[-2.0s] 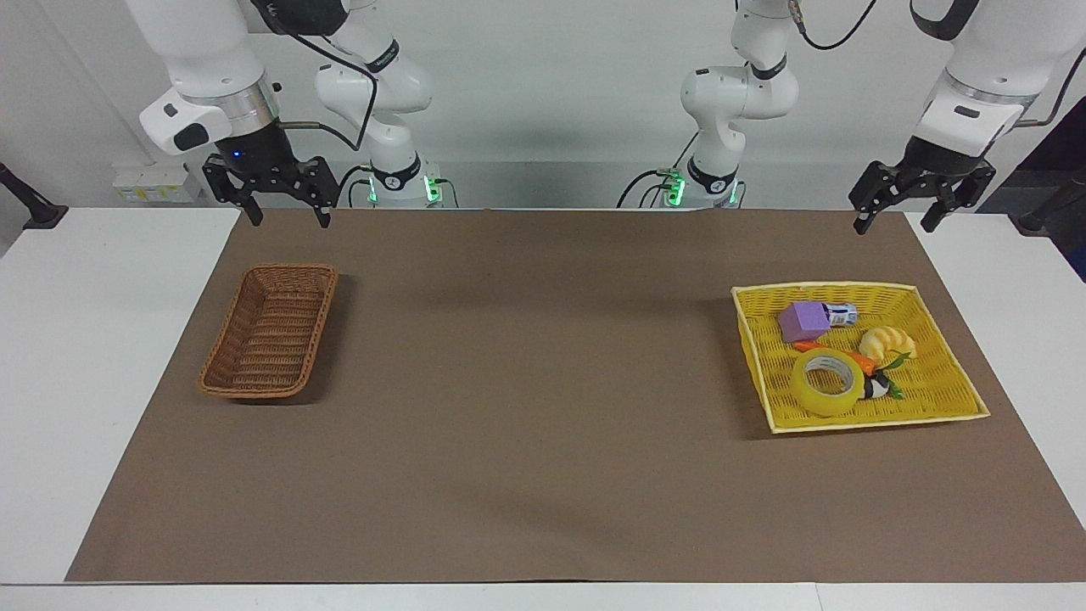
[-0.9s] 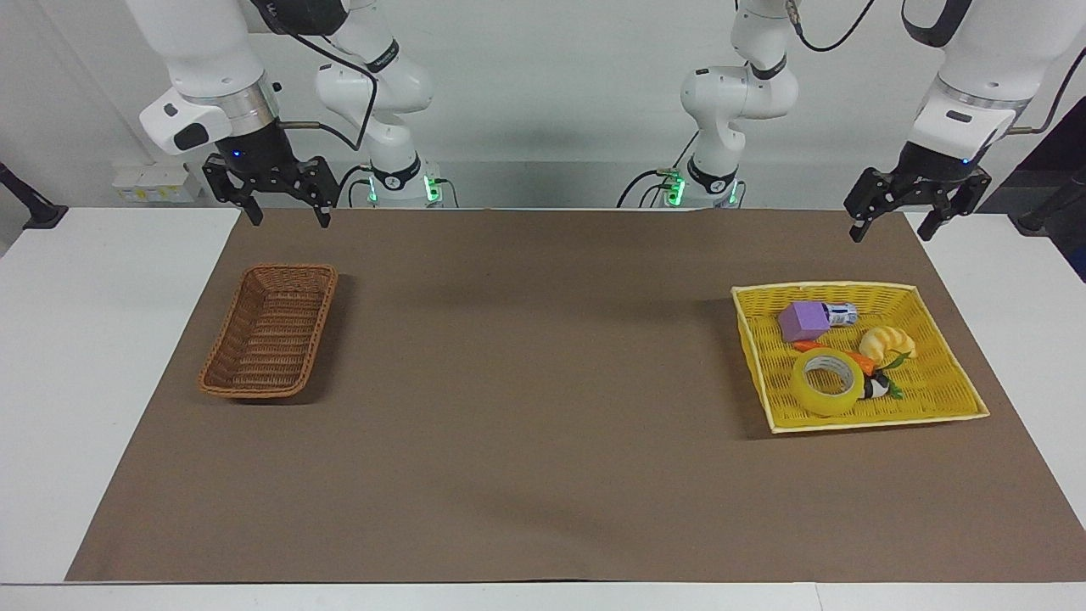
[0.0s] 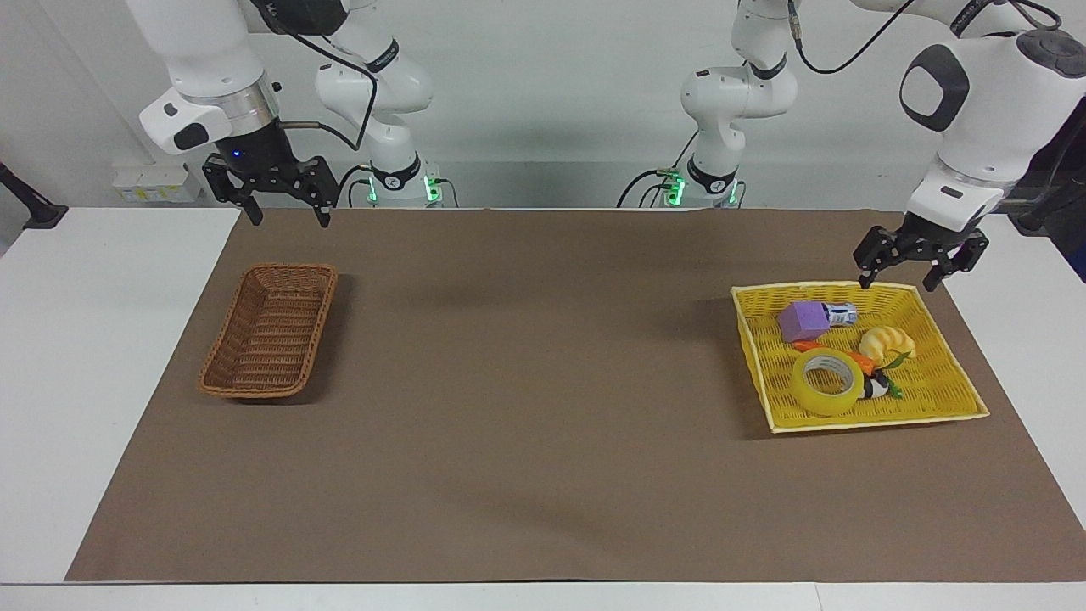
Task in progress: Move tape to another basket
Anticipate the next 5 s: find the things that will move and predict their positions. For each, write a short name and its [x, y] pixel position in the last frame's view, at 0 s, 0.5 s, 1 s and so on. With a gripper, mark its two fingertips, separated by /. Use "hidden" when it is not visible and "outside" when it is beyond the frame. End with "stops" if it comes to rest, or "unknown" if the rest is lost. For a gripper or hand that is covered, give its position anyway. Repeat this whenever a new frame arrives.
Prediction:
yellow tape roll: [826, 382] [826, 382] [826, 382] [826, 382] [826, 382] [828, 382] [817, 377] [778, 362] [713, 348] [650, 332] [614, 320]
robot's left gripper: [868, 286]/[928, 287] [862, 316]/[920, 318] [842, 357]/[896, 360] [834, 373]/[887, 376] [828, 372]/[880, 377] [843, 378]/[862, 380] [861, 383]/[875, 384] [826, 363]/[840, 365] [730, 349]/[742, 351] [674, 334]/[686, 336] [634, 321]/[646, 323]

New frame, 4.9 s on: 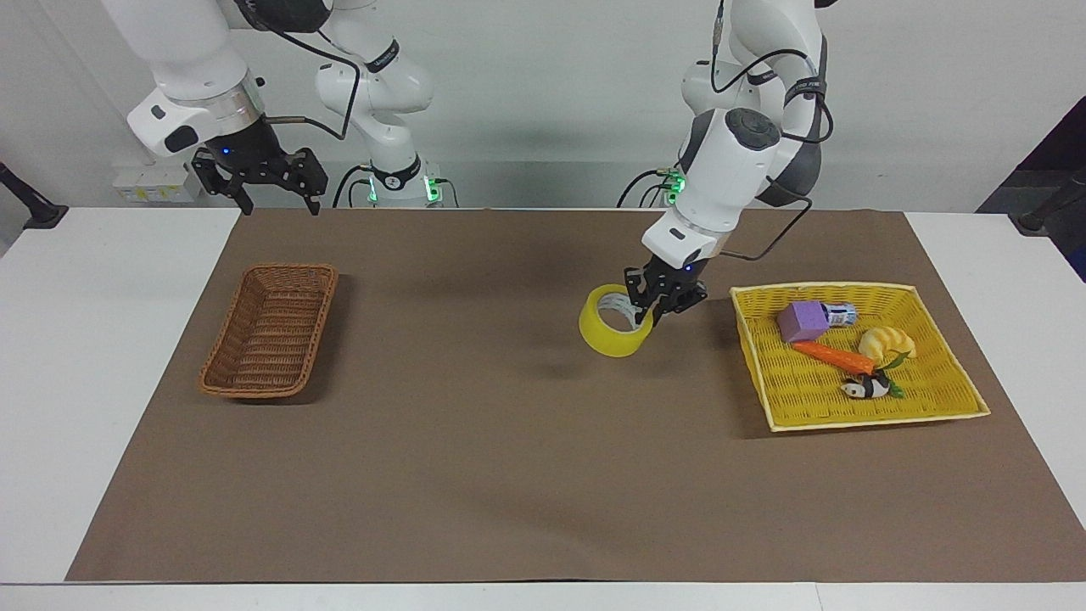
yellow tape roll: [616, 321] [599, 316] [589, 319] [589, 319] [589, 319] [586, 316] [575, 312] stops
robot's left gripper: [638, 323]/[650, 325] [622, 318]/[633, 320] [611, 322]/[622, 324] [612, 322]/[623, 324] [611, 322]/[623, 324] [608, 320]/[619, 322] [595, 314]/[606, 317] stops
robot's right gripper: [252, 210]/[314, 210] [287, 219]/[345, 214] [342, 248]/[391, 235] [446, 263]/[485, 241] [512, 292]/[548, 270] [529, 316]/[564, 296] [540, 322]/[576, 302] [540, 326]/[572, 306] [541, 327]/[569, 309] [553, 325]/[564, 318] [561, 322]/[561, 322]

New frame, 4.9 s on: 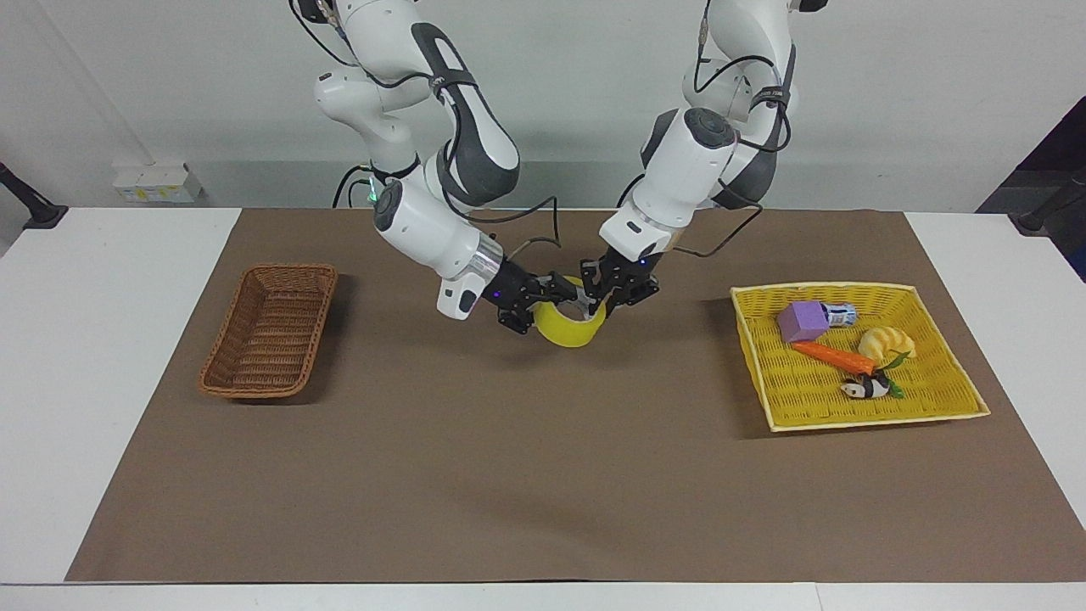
yellow tape roll: [568, 312] [573, 307] [567, 309] [552, 309] [490, 307] [421, 307] [340, 309] [280, 306] [272, 313] stops
robot's left gripper: [592, 314]/[603, 316] [591, 312]/[630, 320] [665, 313]/[717, 319] [769, 299]/[829, 305] [845, 246]/[911, 254] [870, 231]/[937, 239] stops
robot's right gripper: [561, 322]/[561, 322] [565, 319]/[565, 319] [559, 322]/[559, 322] [546, 322]/[546, 322] [495, 316]/[495, 316] [410, 318]/[410, 318] [317, 319]/[317, 319] [265, 315]/[265, 315] [261, 321]/[271, 317] [235, 320]/[281, 303] [228, 321]/[278, 303]

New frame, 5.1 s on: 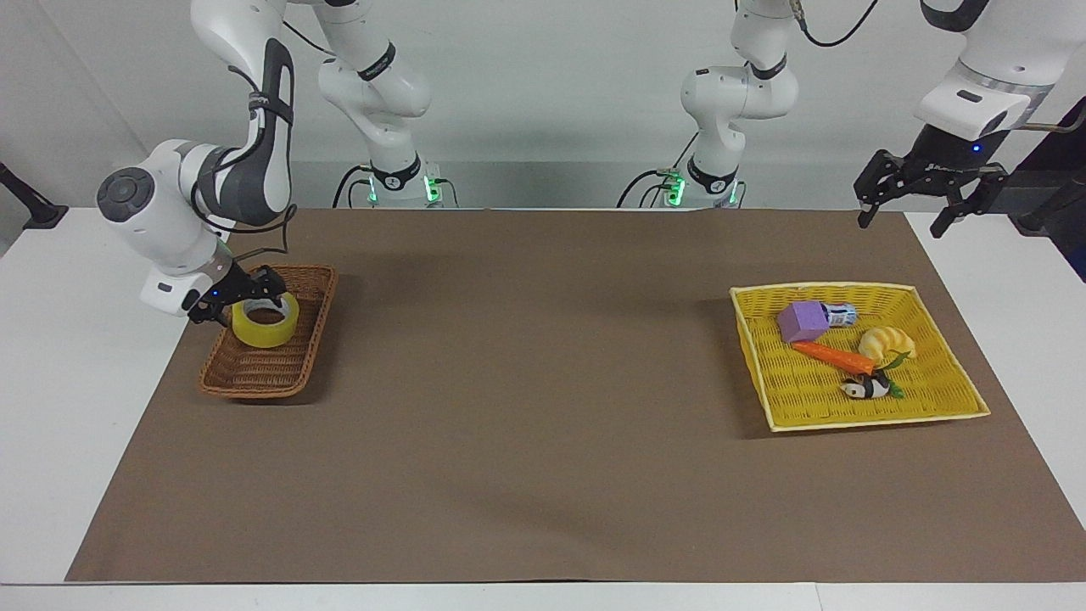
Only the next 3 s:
robot's right gripper: [228, 322]/[277, 304] [232, 331]/[287, 315] [260, 286]/[320, 284] [253, 231]/[313, 234] [251, 233]/[311, 236] [257, 211]/[318, 213] [257, 212]/[318, 214]

